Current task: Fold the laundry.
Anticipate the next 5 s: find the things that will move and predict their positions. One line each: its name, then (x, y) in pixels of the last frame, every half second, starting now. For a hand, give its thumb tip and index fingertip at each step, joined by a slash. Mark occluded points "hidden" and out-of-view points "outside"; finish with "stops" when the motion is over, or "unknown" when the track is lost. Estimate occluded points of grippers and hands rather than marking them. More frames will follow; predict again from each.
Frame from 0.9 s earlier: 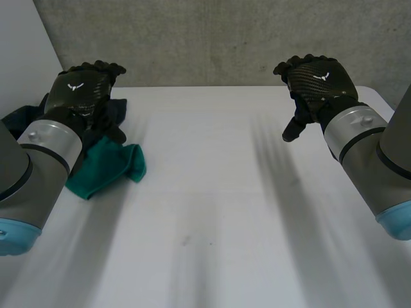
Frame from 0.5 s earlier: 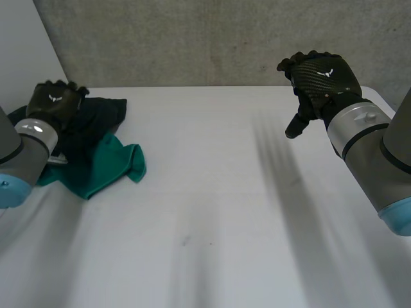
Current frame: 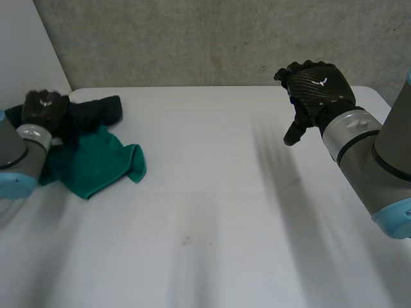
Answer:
dark navy shorts: (63, 123) (178, 166) (191, 182) (196, 188) (196, 188) (213, 184) (252, 180) (256, 182) (256, 182) (256, 175) (271, 196)
left black robot hand: (69, 133)/(67, 107) (236, 160)/(249, 112) (150, 166)/(170, 112) (115, 168)/(140, 113) (116, 170)/(141, 116) (117, 169)/(139, 114) (132, 175)/(146, 116) (136, 204)/(158, 171) (142, 203)/(160, 180) (148, 193)/(162, 176) (133, 259)/(161, 222)
right black robot hand: (288, 142)/(276, 78) (320, 117)/(315, 51) (292, 187)/(278, 131) (282, 230)/(264, 181) (282, 247)/(266, 203) (323, 181)/(313, 156) (361, 123)/(351, 90) (328, 225)/(306, 166) (286, 269)/(268, 219) (296, 239)/(281, 216) (347, 250)/(317, 218)

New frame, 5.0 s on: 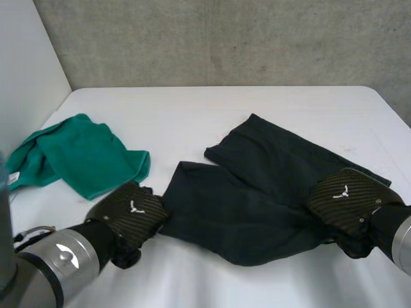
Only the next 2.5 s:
dark navy shorts: (271, 196) (265, 198) (259, 200) (253, 202) (274, 181) (278, 179)
left black robot hand: (133, 259)/(161, 222) (141, 241)/(166, 204) (149, 223)/(171, 187) (157, 205)/(177, 169) (208, 141)/(220, 120) (210, 122)/(226, 71)
right black robot hand: (347, 250)/(317, 218) (355, 247)/(324, 213) (363, 243)/(331, 209) (371, 240)/(338, 204) (354, 178)/(340, 157) (362, 140)/(353, 106)

